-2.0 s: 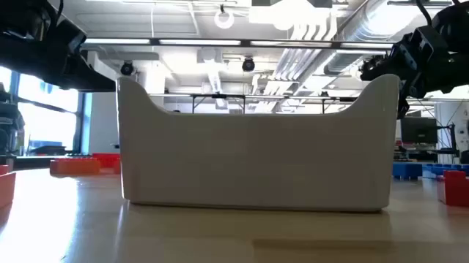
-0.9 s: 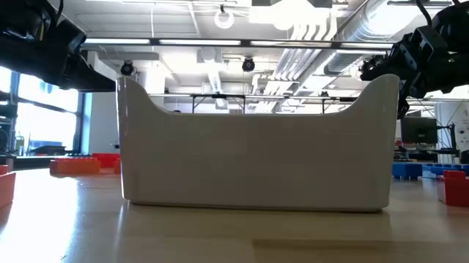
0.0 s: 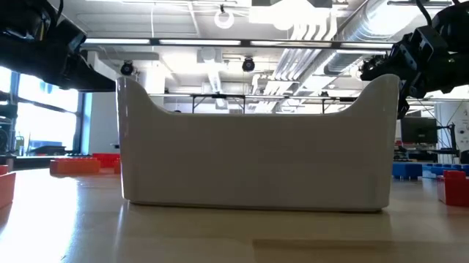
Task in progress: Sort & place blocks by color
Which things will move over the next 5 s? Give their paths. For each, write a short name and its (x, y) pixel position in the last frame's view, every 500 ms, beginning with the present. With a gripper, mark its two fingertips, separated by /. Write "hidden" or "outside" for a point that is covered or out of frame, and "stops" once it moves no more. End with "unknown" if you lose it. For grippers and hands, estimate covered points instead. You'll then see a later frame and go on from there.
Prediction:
robot's left gripper: (122, 89)/(120, 88) (122, 89)/(120, 88) (122, 89)/(120, 88) (122, 89)/(120, 89) (124, 84)/(122, 77) (127, 69)/(126, 57) (128, 62)/(127, 50) (128, 56)/(127, 42) (126, 59)/(128, 47) (126, 57)/(128, 48) (124, 61)/(128, 49)
robot's right gripper: (359, 81)/(354, 102) (359, 81)/(354, 102) (355, 85)/(354, 104) (351, 52)/(349, 78) (355, 31)/(358, 57) (363, 86)/(384, 104) (369, 125)/(396, 135) (372, 156)/(400, 158) (374, 177)/(398, 176) (357, 164)/(368, 165) (298, 109)/(306, 111)

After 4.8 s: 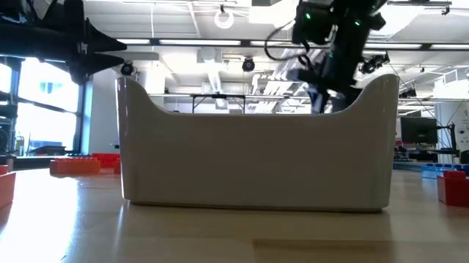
red block: (107, 161) (107, 161) (107, 161) (107, 161) (107, 161) (107, 161) (107, 161) (107, 161) (108, 160) (110, 158) (142, 132)
robot's left gripper: (125, 60)/(128, 48) (124, 57)/(126, 42) (119, 49)/(123, 32) (130, 54)/(138, 44) (130, 78)/(139, 77) (121, 110)/(129, 111) (117, 126)/(122, 129) (111, 141)/(113, 145) (104, 157)/(104, 162) (106, 158)/(105, 160) (131, 130)/(131, 131)
robot's right gripper: (314, 127)/(323, 129) (264, 80)/(270, 83) (249, 118)/(254, 121) (249, 128)/(257, 133) (244, 112)/(251, 117) (245, 84)/(249, 88) (246, 81)/(251, 86) (244, 80)/(251, 86) (243, 79)/(250, 86) (251, 82)/(259, 91) (268, 72)/(276, 84)

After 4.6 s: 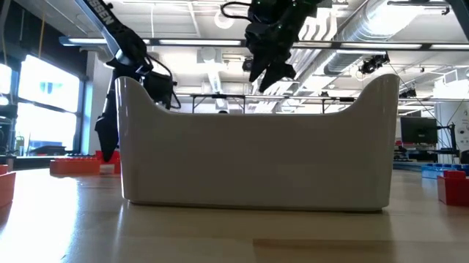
red block: (110, 158) (147, 129) (185, 99) (210, 95) (213, 109) hidden hidden hidden hidden hidden hidden
red block: (464, 189) (464, 189) (464, 189) (464, 189) (464, 189) (464, 189) (464, 189) (465, 188) (460, 167) (437, 82) (354, 23)
robot's left gripper: (108, 157)/(107, 158) (138, 124)/(138, 124) (191, 82)/(191, 80) (211, 108)/(211, 106) (216, 116)/(217, 113) (225, 94)/(227, 86) (212, 40)/(213, 26) (151, 28)/(149, 18) (111, 36)/(110, 28) (89, 77)/(91, 76) (114, 92)/(117, 93)
robot's right gripper: (252, 82)/(261, 91) (271, 71)/(279, 82) (317, 48)/(320, 65) (366, 21)/(368, 45) (468, 32)/(453, 55) outside outside outside outside (468, 96)/(468, 101) (336, 10)/(341, 23)

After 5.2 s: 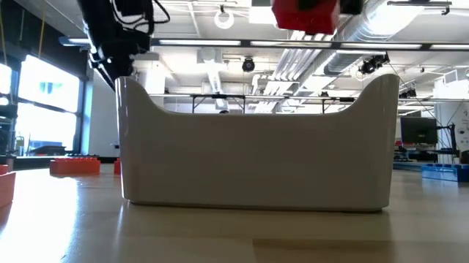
red block: (306, 12) (300, 32) (295, 53) hidden hidden hidden hidden hidden hidden hidden hidden
blue block: hidden hidden hidden hidden hidden hidden hidden hidden hidden (199, 102) (214, 107)
robot's left gripper: (123, 98)/(127, 98) (146, 129)/(149, 129) (149, 138)/(149, 140) (160, 130)/(151, 133) (145, 139)/(132, 141) (138, 149)/(124, 151) (140, 161)/(126, 163) (137, 164)/(129, 165) (155, 148)/(150, 150) (189, 114)/(186, 116) (218, 110)/(216, 113)
robot's right gripper: (305, 16)/(309, 30) (291, 40)/(292, 57) (295, 53)/(291, 75) (296, 60)/(292, 83) (290, 60)/(285, 91) (286, 62)/(283, 92) (283, 62)/(283, 92) (278, 63)/(281, 93) (271, 49)/(277, 78) (295, 43)/(307, 63) (308, 53)/(324, 67)

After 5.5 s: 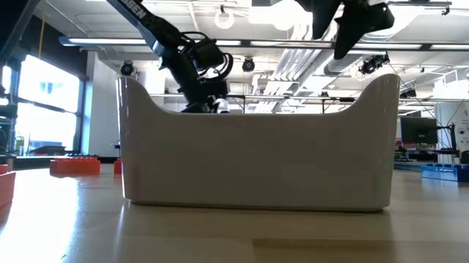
robot's left gripper: (221, 132)/(218, 136) (227, 127)/(223, 134) (227, 113)/(223, 123) (212, 76)/(211, 82) (200, 60)/(201, 59) (199, 59)/(201, 58) (199, 60)/(201, 58) (199, 60)/(201, 58) (200, 59)/(201, 58) (197, 61)/(198, 60) (163, 78)/(163, 77)
robot's right gripper: (319, 42)/(338, 59) (350, 45)/(368, 61) (402, 66)/(409, 76) (465, 95)/(456, 97) outside outside outside outside outside outside outside

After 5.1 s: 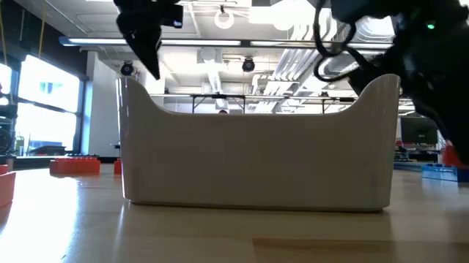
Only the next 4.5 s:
long orange block: (465, 156) (408, 115) (333, 91) (273, 80) (270, 119) hidden hidden hidden hidden hidden
robot's left gripper: (158, 79)/(157, 79) (141, 103)/(138, 106) (117, 117)/(114, 114) (73, 113)/(76, 107) outside outside outside outside outside outside
robot's right gripper: outside (381, 114)/(389, 117) (287, 72)/(294, 78) (264, 73)/(267, 77) (267, 119)/(269, 120) (264, 123)/(270, 125) (264, 123)/(269, 123) (263, 105)/(267, 107) (264, 92)/(268, 95) (268, 73)/(272, 78)

